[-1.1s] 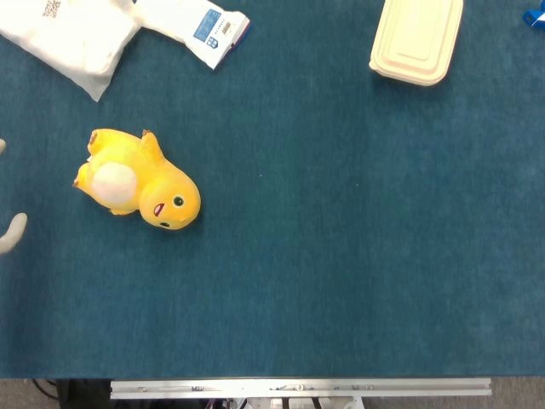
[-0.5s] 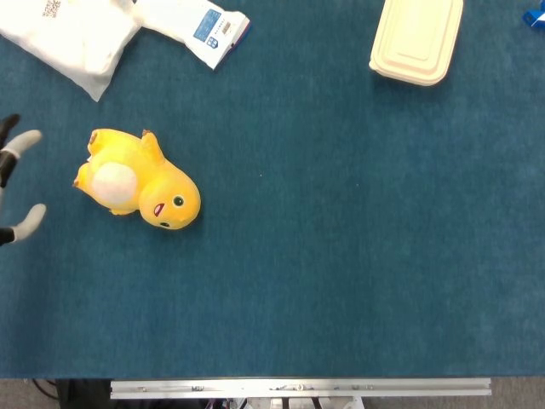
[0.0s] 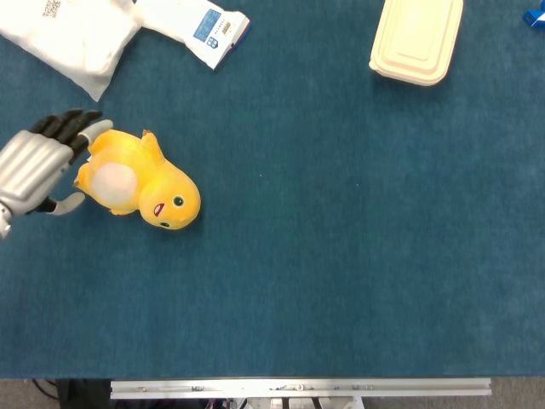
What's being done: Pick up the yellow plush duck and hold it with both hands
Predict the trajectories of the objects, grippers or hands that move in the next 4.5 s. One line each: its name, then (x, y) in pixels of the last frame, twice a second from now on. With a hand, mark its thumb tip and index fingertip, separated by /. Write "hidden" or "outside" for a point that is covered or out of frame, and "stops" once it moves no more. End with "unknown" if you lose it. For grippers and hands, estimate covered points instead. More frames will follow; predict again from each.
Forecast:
yellow plush duck: (139, 179) (140, 179) (146, 182) (154, 188) (161, 189) (173, 180) (201, 185) (227, 193) (236, 202) (256, 201)
left robot hand: (82, 196)/(110, 124) (91, 189)/(127, 127) (108, 193)/(141, 134) (123, 201)/(150, 151) (131, 200)/(150, 153) (141, 191)/(156, 142) (167, 199)/(177, 144) (192, 209)/(200, 151) (201, 216)/(208, 158) (188, 218)/(198, 144)
right robot hand: outside outside outside outside outside outside (435, 220)/(411, 128) (352, 228)/(313, 140) (299, 230)/(254, 156) (309, 221)/(270, 164)

